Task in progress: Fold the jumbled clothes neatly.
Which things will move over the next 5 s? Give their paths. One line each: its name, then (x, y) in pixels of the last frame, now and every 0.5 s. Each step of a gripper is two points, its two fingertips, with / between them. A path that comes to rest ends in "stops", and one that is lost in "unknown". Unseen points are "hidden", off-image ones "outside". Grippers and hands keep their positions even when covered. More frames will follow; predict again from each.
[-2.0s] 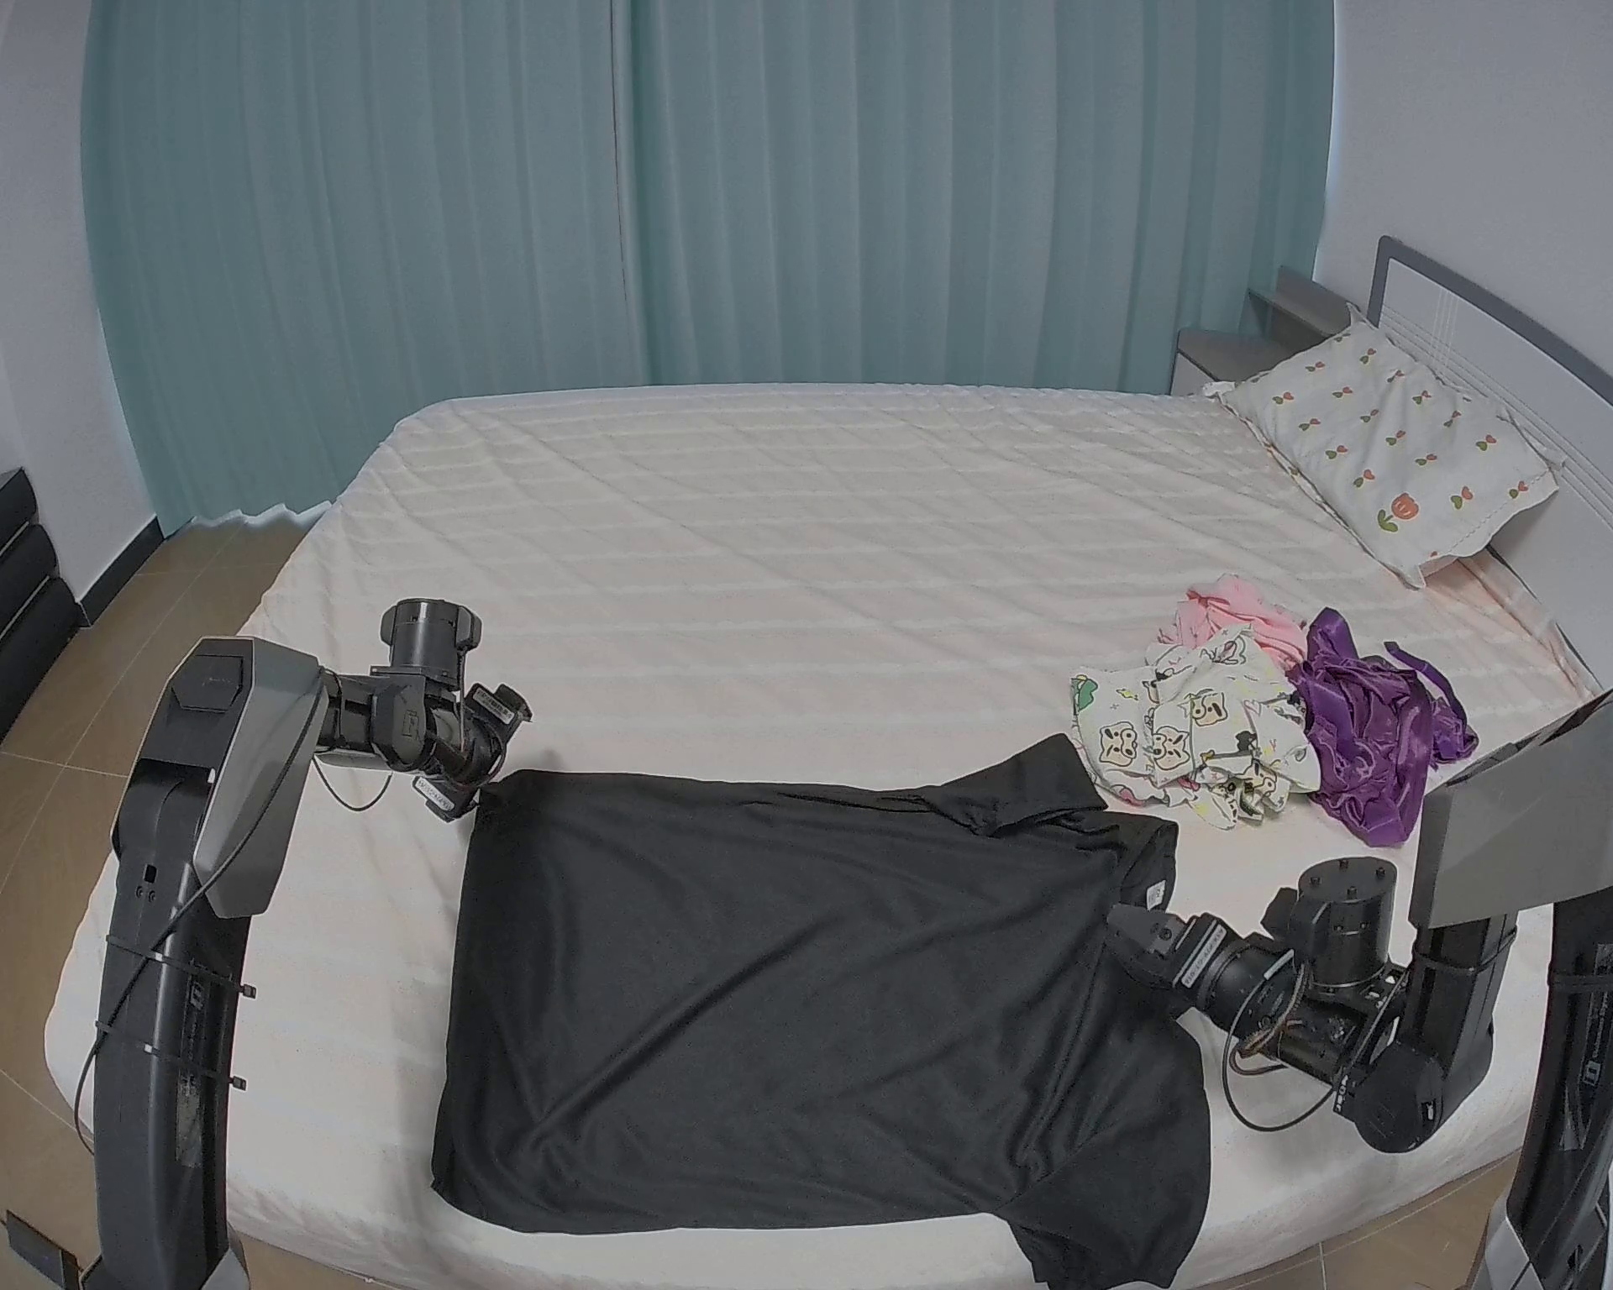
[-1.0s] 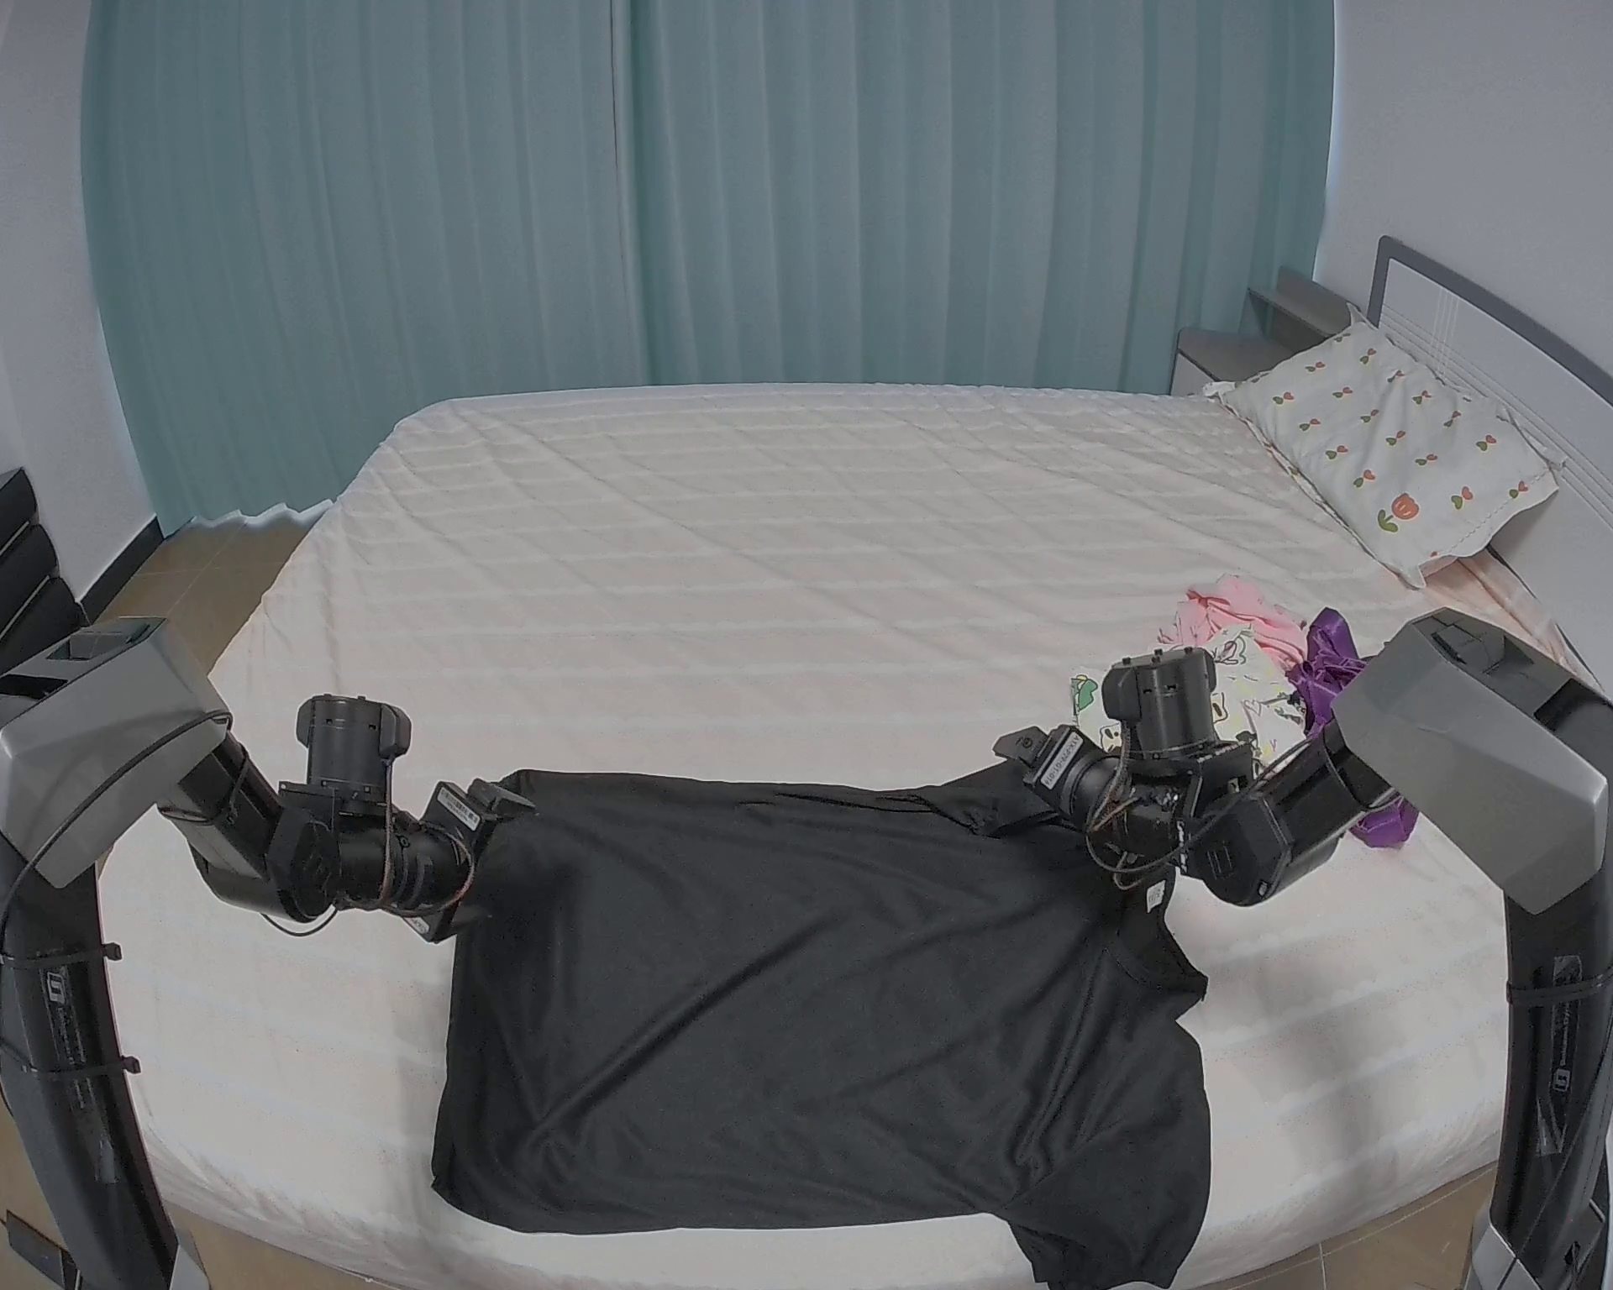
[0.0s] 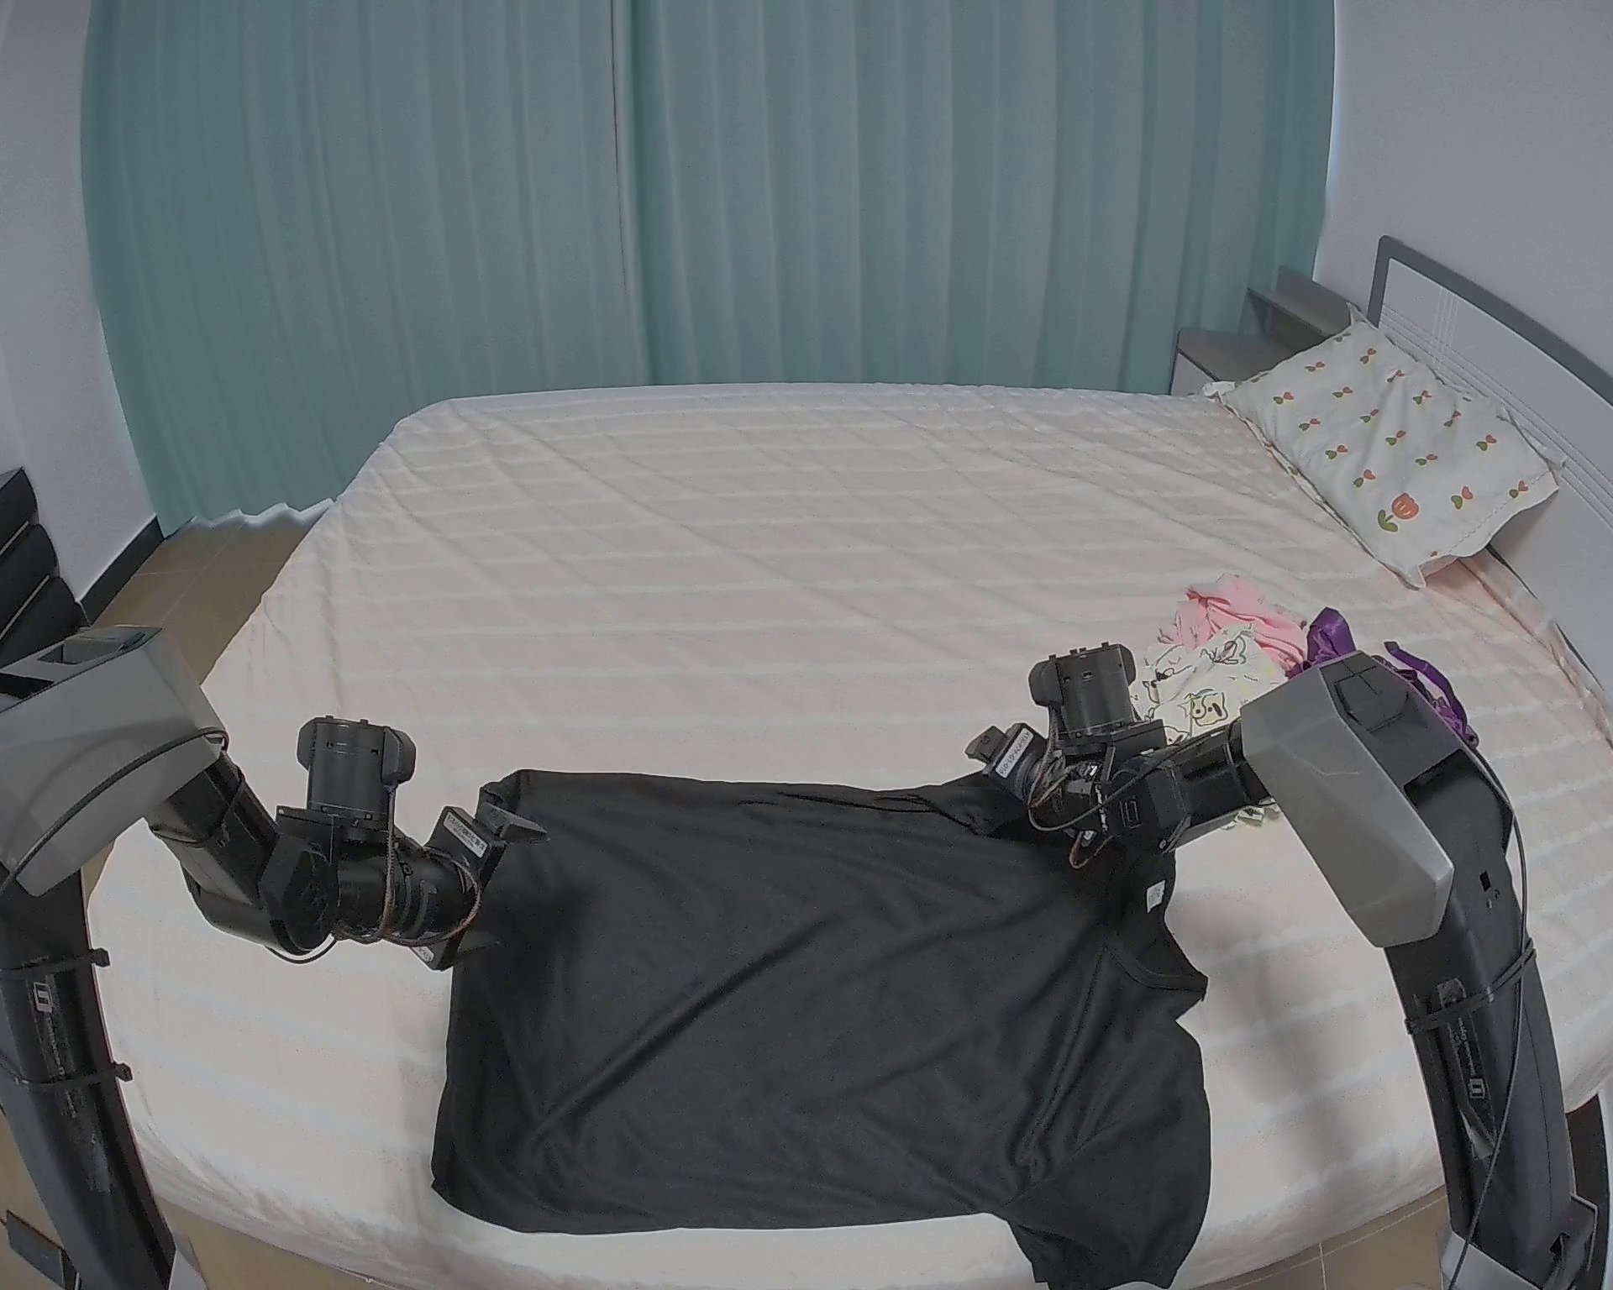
robot's left gripper: (493, 935)/(542, 838) (492, 938)/(541, 840) (492, 938)/(540, 840) (492, 940)/(540, 841) (491, 940)/(540, 841) (491, 939)/(540, 841) (487, 897)/(533, 797) (460, 792)/(519, 711) (484, 816)/(549, 750) (505, 789)/(509, 785) (469, 751)/(473, 747)
robot's right gripper: (978, 747)/(1055, 807) (994, 616)/(1050, 688) (1012, 615)/(1072, 681) (1016, 732)/(1092, 780) (1043, 741)/(1119, 784) (1072, 766)/(1077, 769) (1095, 737)/(1099, 739) (1052, 723)/(1125, 766) (1049, 733)/(1123, 776) (1071, 752)/(1092, 764) (1085, 720)/(1090, 723)

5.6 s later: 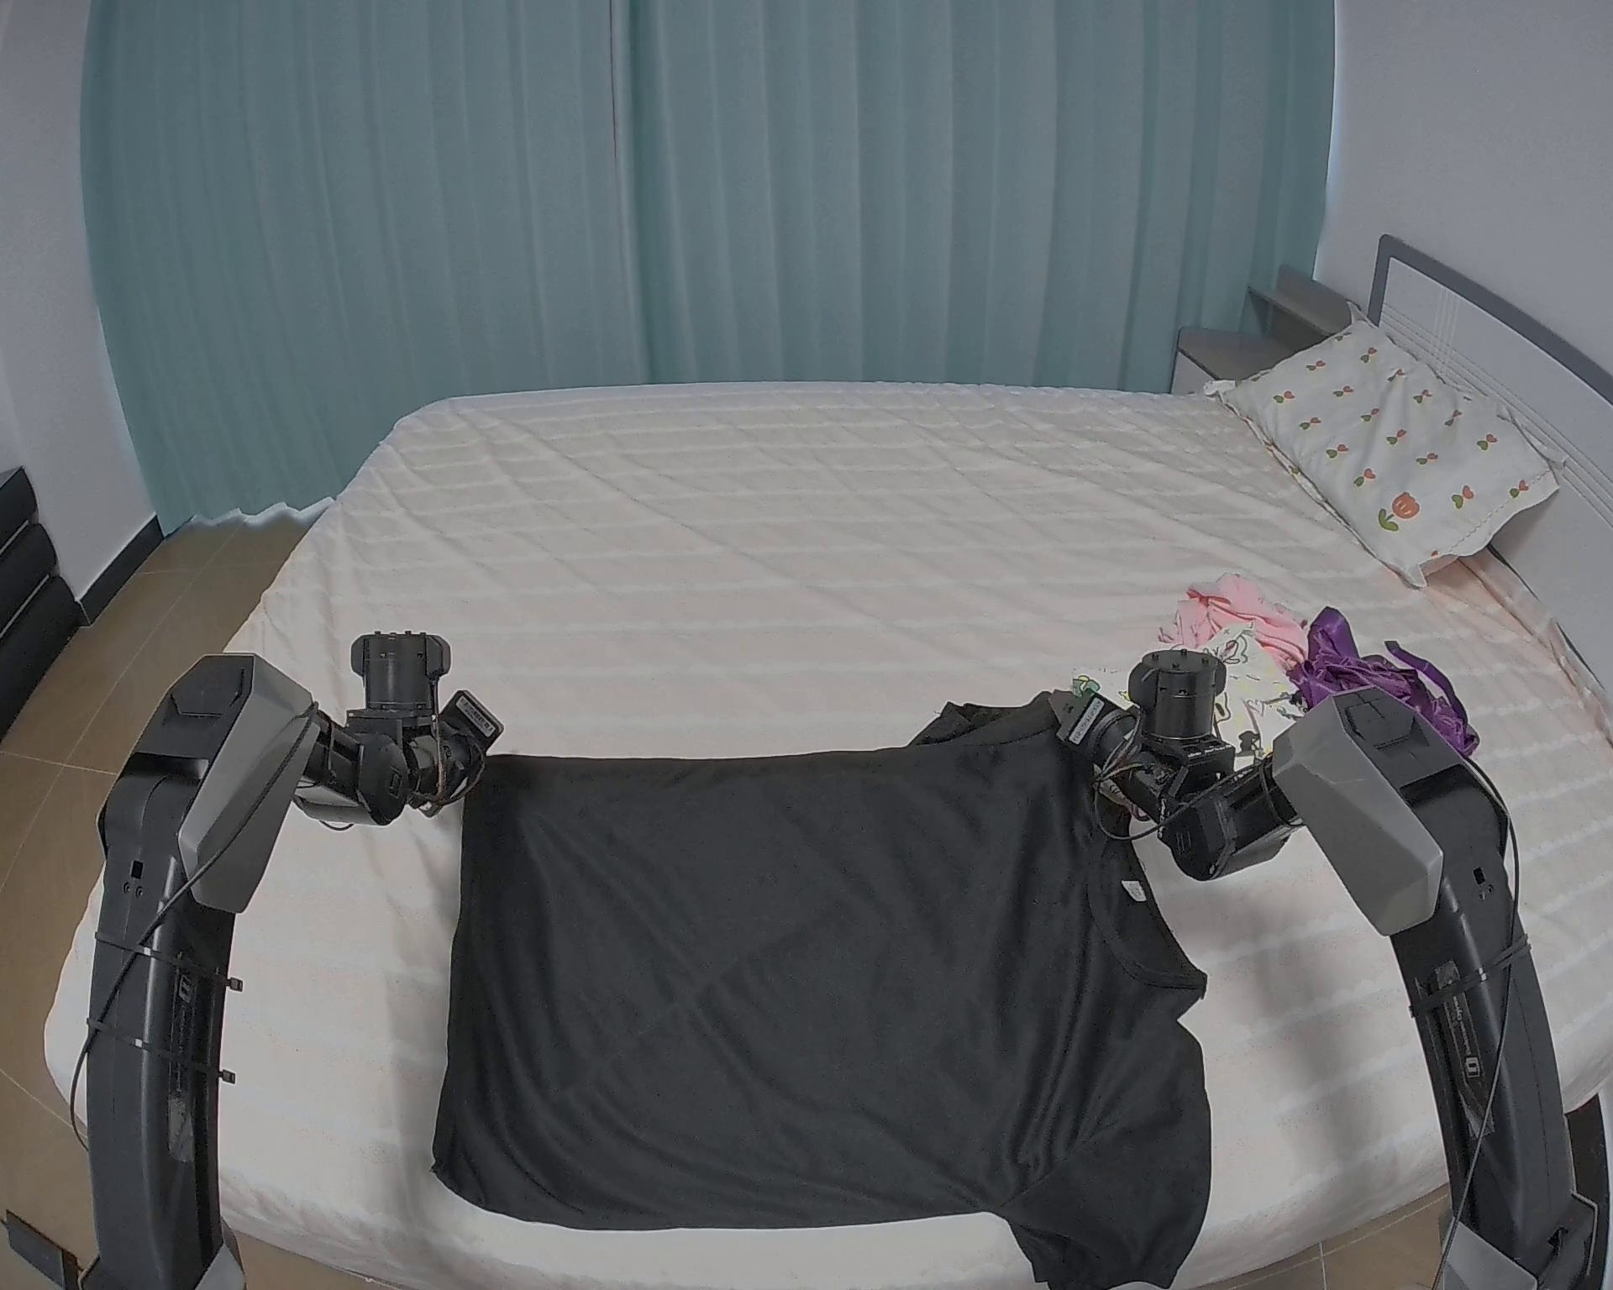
black T-shirt: (824, 985) (827, 957) (830, 929) (831, 904) (830, 887) (829, 870) stops
robot's left gripper: (460, 766)/(492, 726) (439, 804)/(498, 731) (424, 926)/(486, 843) (445, 1034)/(518, 956) (446, 1026)/(522, 956) (415, 1062)/(496, 1002) (405, 1053)/(489, 997) (430, 1032)/(470, 1008) (439, 1032)/(444, 1029) (421, 1043)/(427, 1041) (435, 1014)/(441, 1012)
robot's right gripper: (1059, 694)/(1112, 728) (1071, 713)/(1145, 760) (1119, 823)/(1195, 886) (1147, 875)/(1209, 945) (1147, 925)/(1205, 997) (1146, 925)/(1204, 996) (1146, 930)/(1204, 1000) (1147, 931)/(1205, 1001) (1144, 933)/(1202, 1003) (1144, 946)/(1206, 1013) (1142, 992)/(1217, 1039)

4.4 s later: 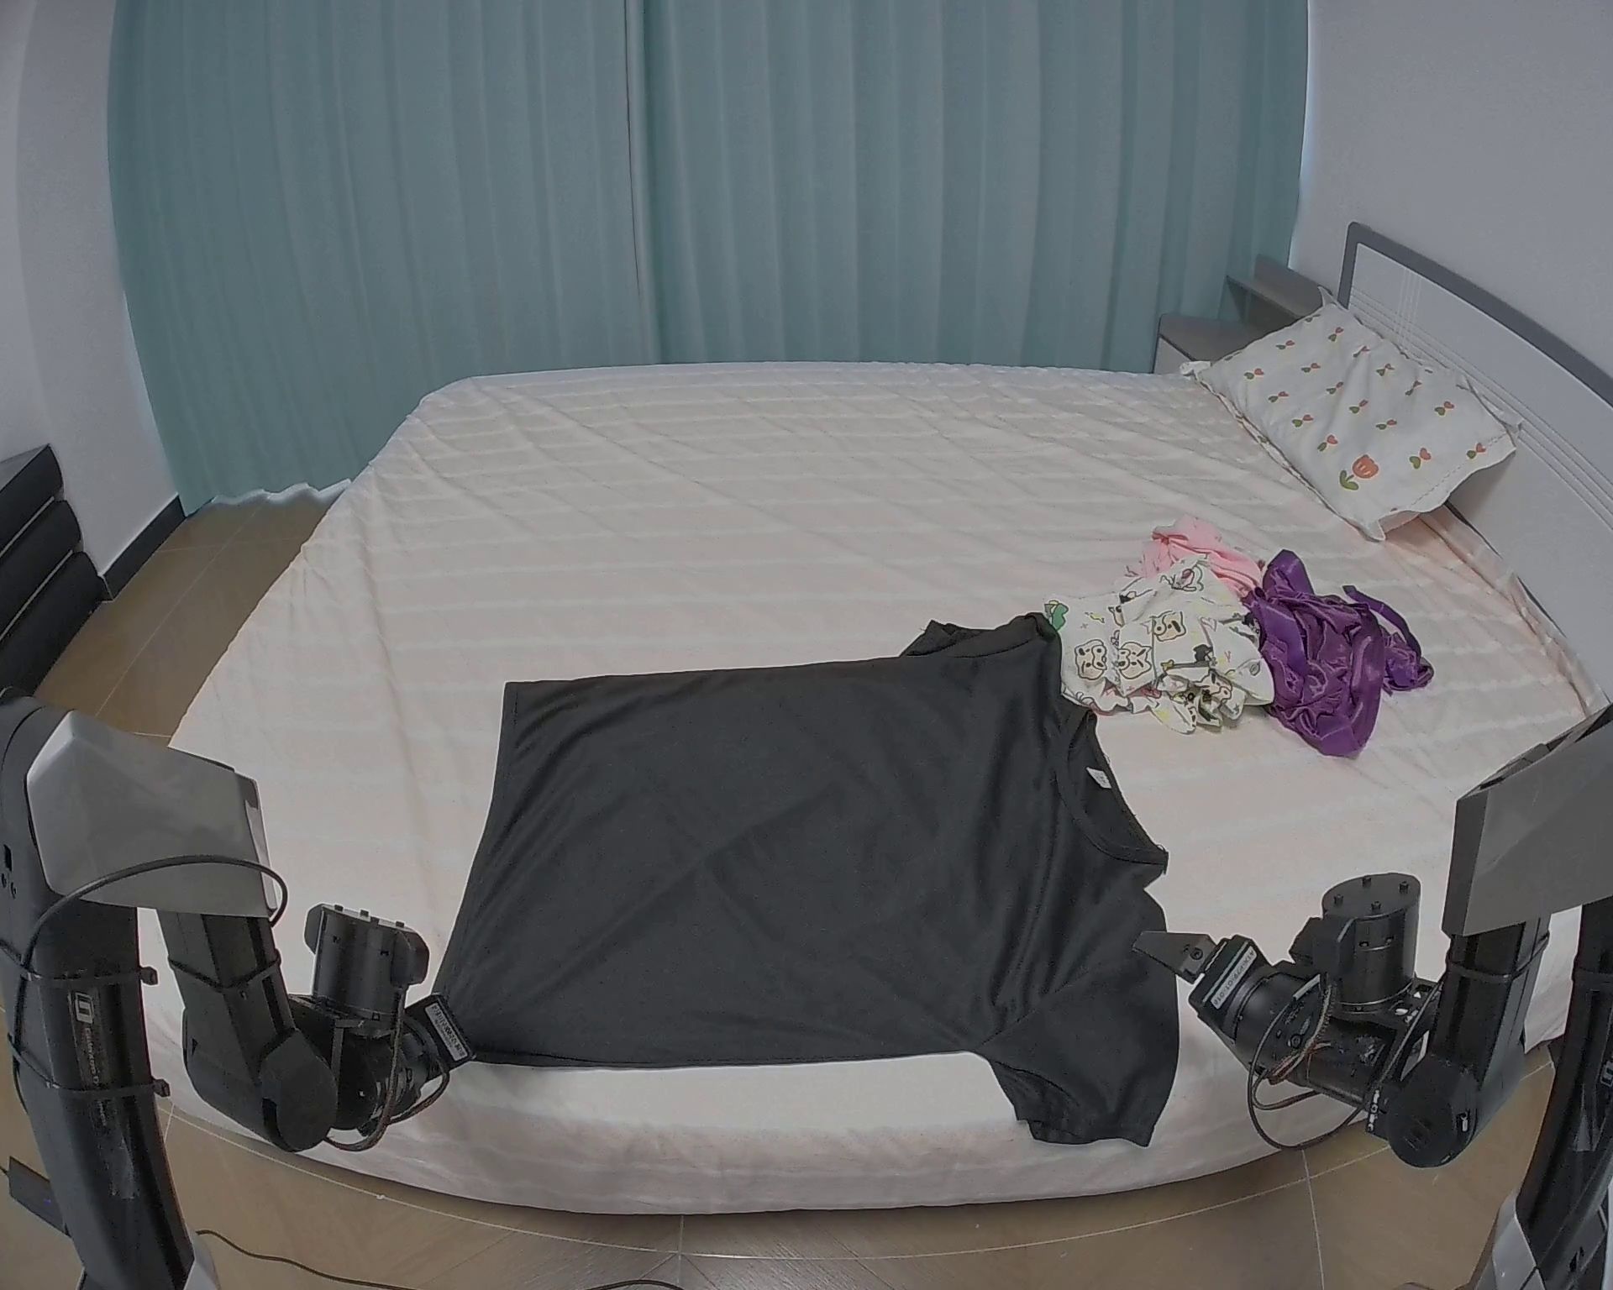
robot's left gripper: (422, 1041)/(427, 1039) (435, 1025)/(440, 1022) stops
robot's right gripper: (1144, 940)/(1204, 1009) (1146, 986)/(1217, 1038) (1122, 976)/(1202, 1018) (1137, 926)/(1143, 929) (1134, 894)/(1160, 905) (1094, 908)/(1171, 930) (1118, 853)/(1123, 855) (1086, 839)/(1159, 862) (1131, 944)/(1210, 970) (1112, 1032)/(1195, 1054) (1094, 1036)/(1179, 1055)

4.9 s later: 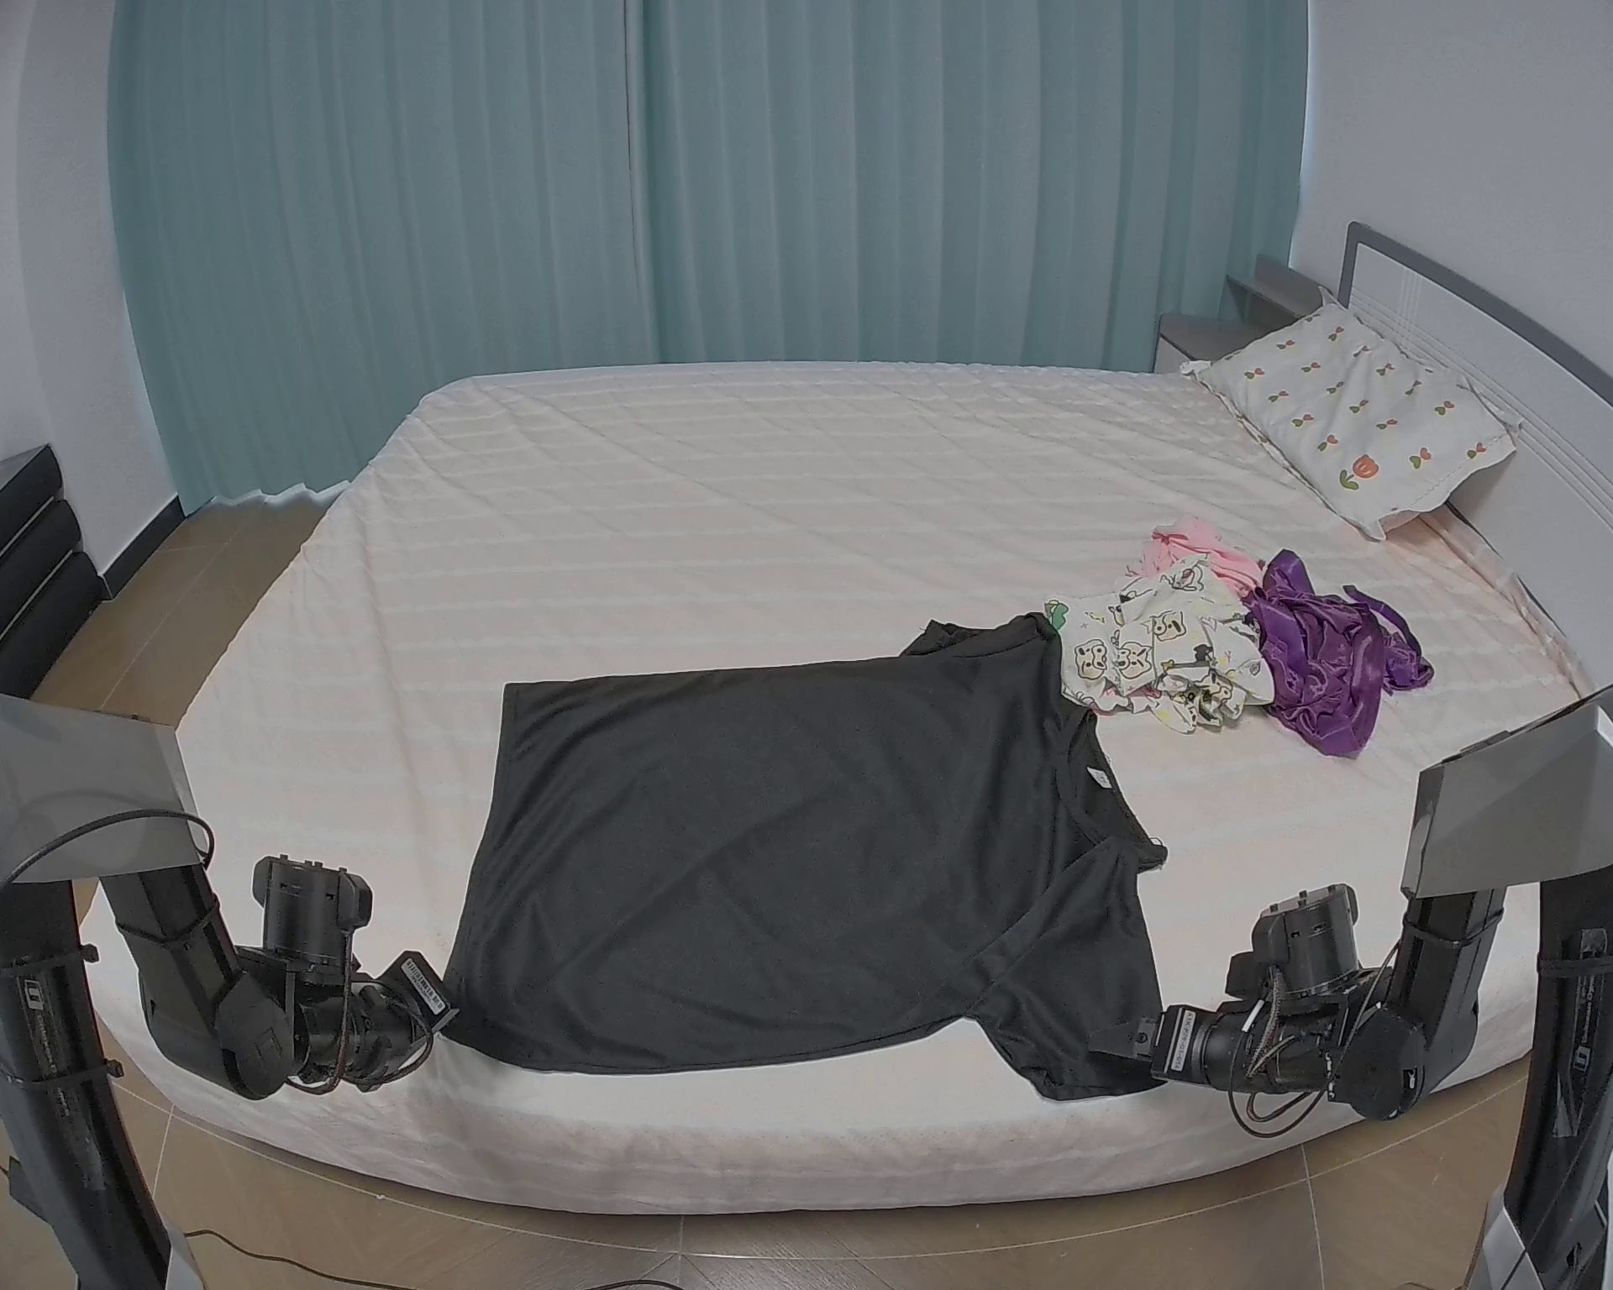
black T-shirt: (817, 862) (823, 868) (830, 875) (837, 882) (839, 907) (841, 932) (839, 938) (830, 917) (820, 896) (818, 879) (821, 868)
robot's left gripper: (444, 1018)/(448, 1015) (444, 1018)/(448, 1015) (439, 1024)/(443, 1020) (433, 1036)/(438, 1033) (420, 1084)/(424, 1081) (406, 1140)/(411, 1138) (402, 1130)/(408, 1129) (407, 1050)/(413, 1047) (406, 972)/(411, 969) (429, 931)/(433, 928) (446, 908)/(451, 905)
robot's right gripper: (1095, 1036)/(1180, 1056) (1115, 1047)/(1143, 1052) (1170, 1095)/(1175, 1096) (1197, 1149)/(1203, 1149) (1205, 1166)/(1210, 1167) (1226, 1186)/(1231, 1186) (1227, 1152)/(1232, 1152) (1212, 1021)/(1217, 1022) (1204, 901)/(1208, 903) (1176, 831)/(1181, 834) (1158, 797)/(1163, 799)

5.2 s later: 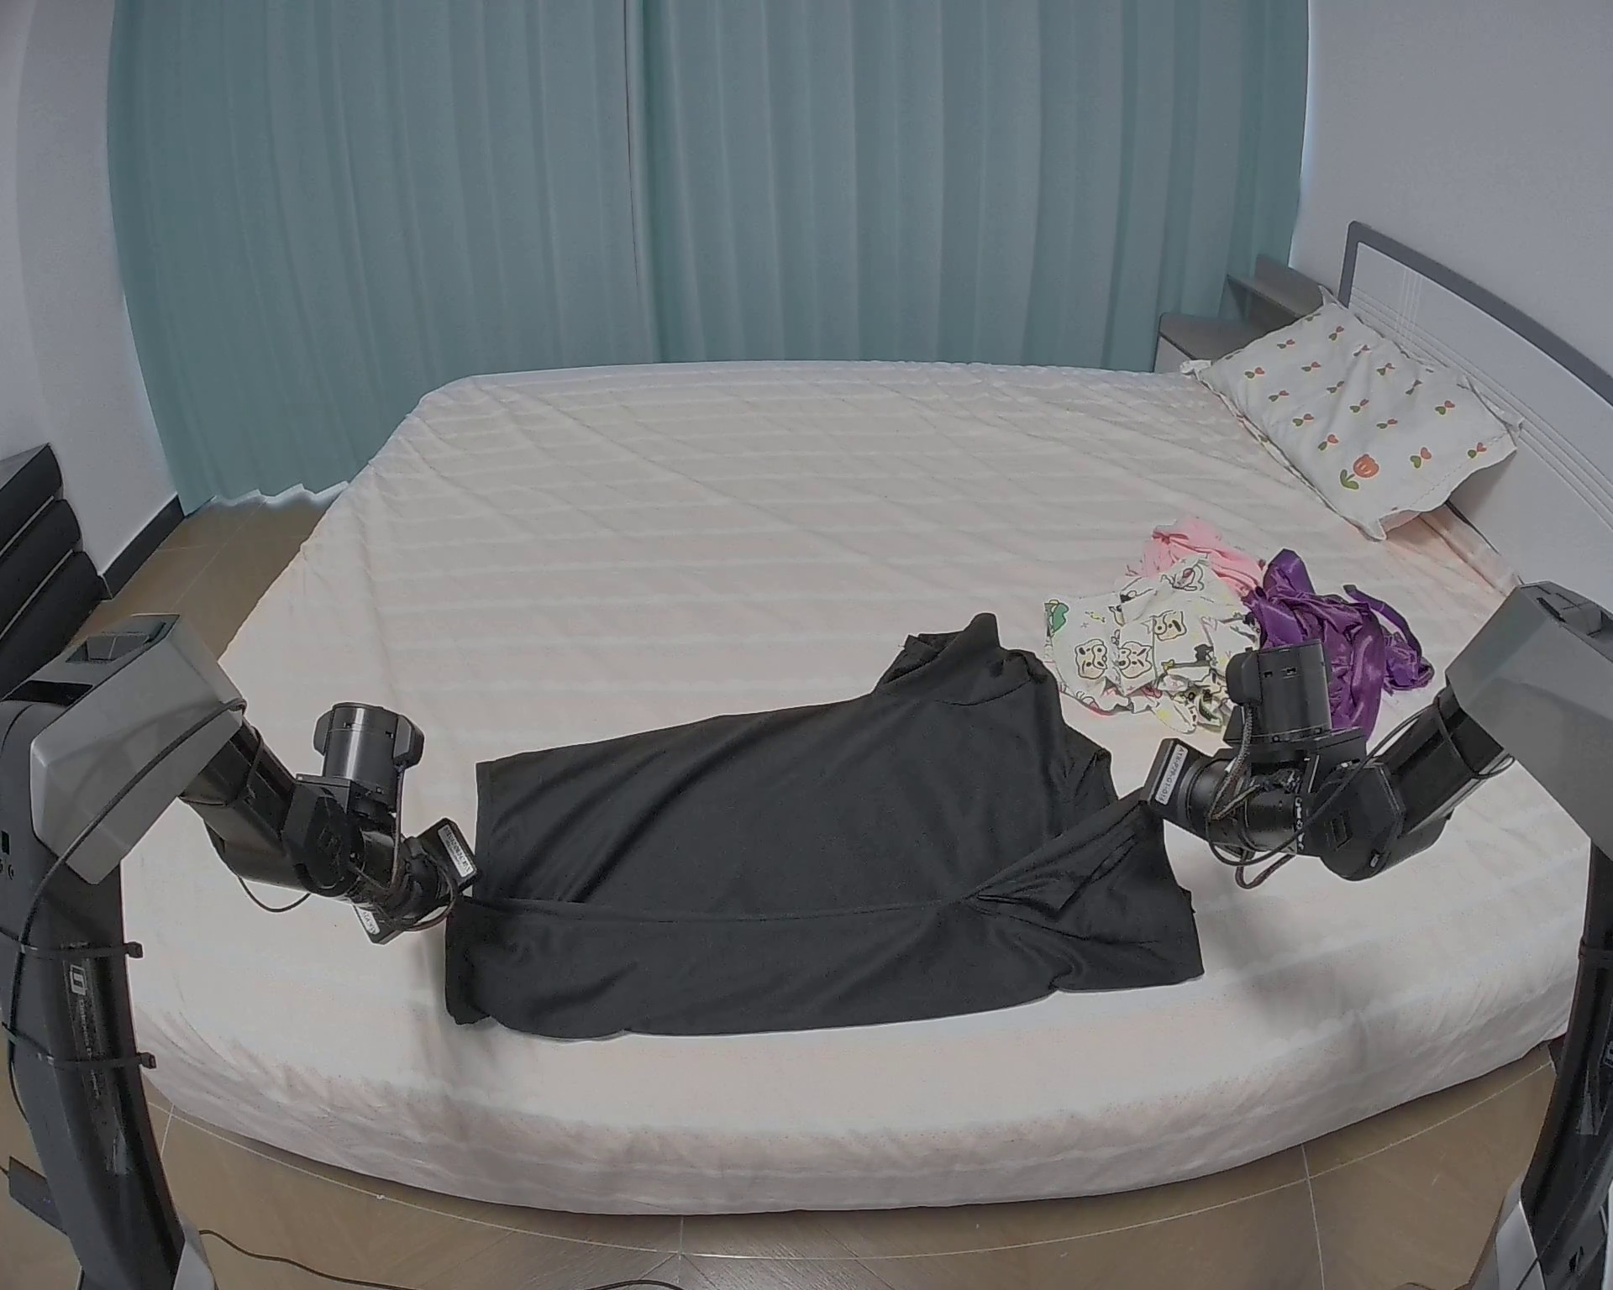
robot's left gripper: (451, 897)/(456, 894) (440, 885)/(491, 841) (421, 936)/(488, 860) (423, 968)/(482, 883) stops
robot's right gripper: (1150, 793)/(1154, 796) (1135, 793)/(1156, 808) (1116, 795)/(1182, 870) (1056, 794)/(1120, 872) (1031, 806)/(1093, 876) (1071, 835)/(1075, 840) (1089, 867)/(1093, 871) (1069, 914)/(1150, 978) (1114, 856)/(1192, 926) (1098, 857)/(1167, 920) (1142, 899)/(1147, 902)

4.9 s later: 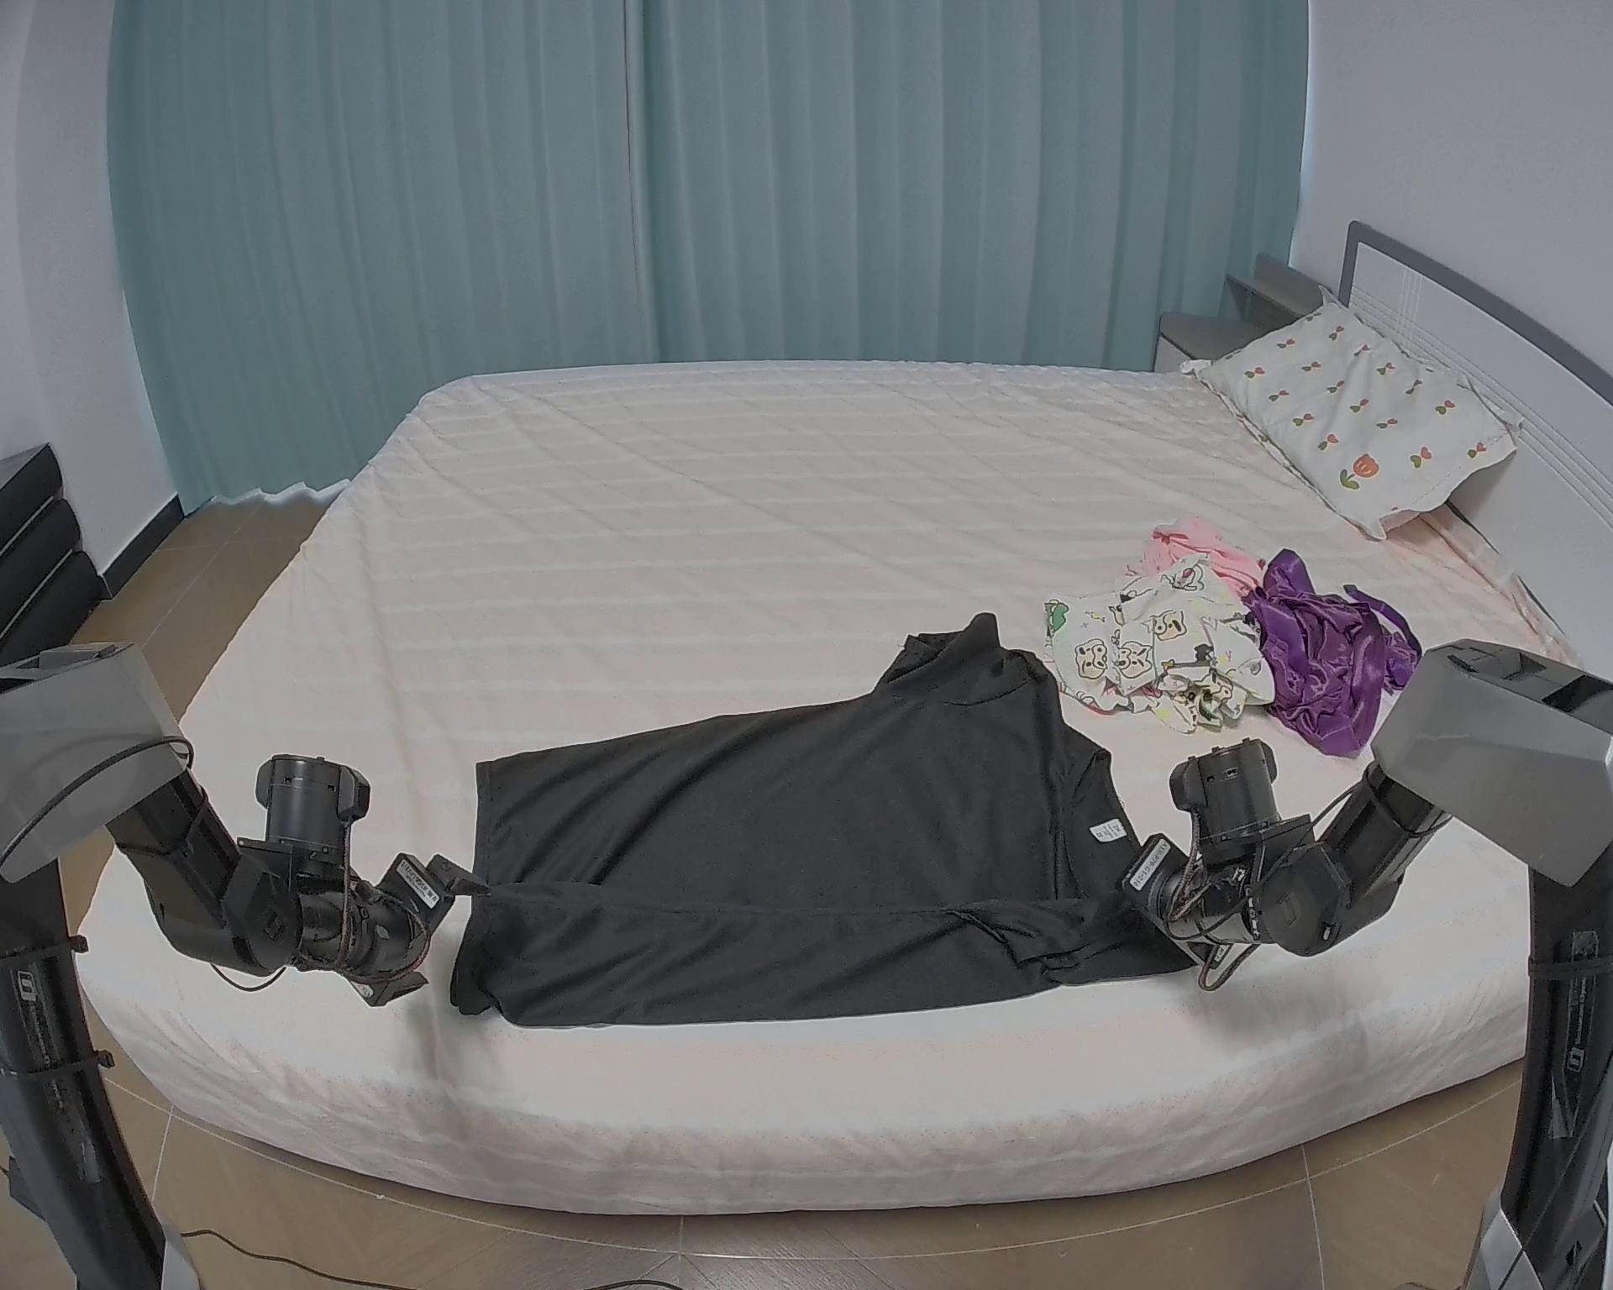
robot's left gripper: (422, 976)/(481, 890) (422, 976)/(481, 890) (422, 973)/(481, 887) (442, 914)/(511, 839) (469, 903)/(548, 853) (502, 900)/(508, 896) (485, 896)/(491, 893) stops
robot's right gripper: (1138, 900)/(1142, 904) (1169, 919)/(1173, 923) (1141, 904)/(1221, 970) (1135, 855)/(1212, 922) (1124, 863)/(1203, 925) (1106, 868)/(1190, 915) (1085, 867)/(1170, 895) (1083, 873)/(1166, 901) (1088, 876)/(1170, 903) (1101, 891)/(1153, 909) (1136, 891)/(1141, 894)

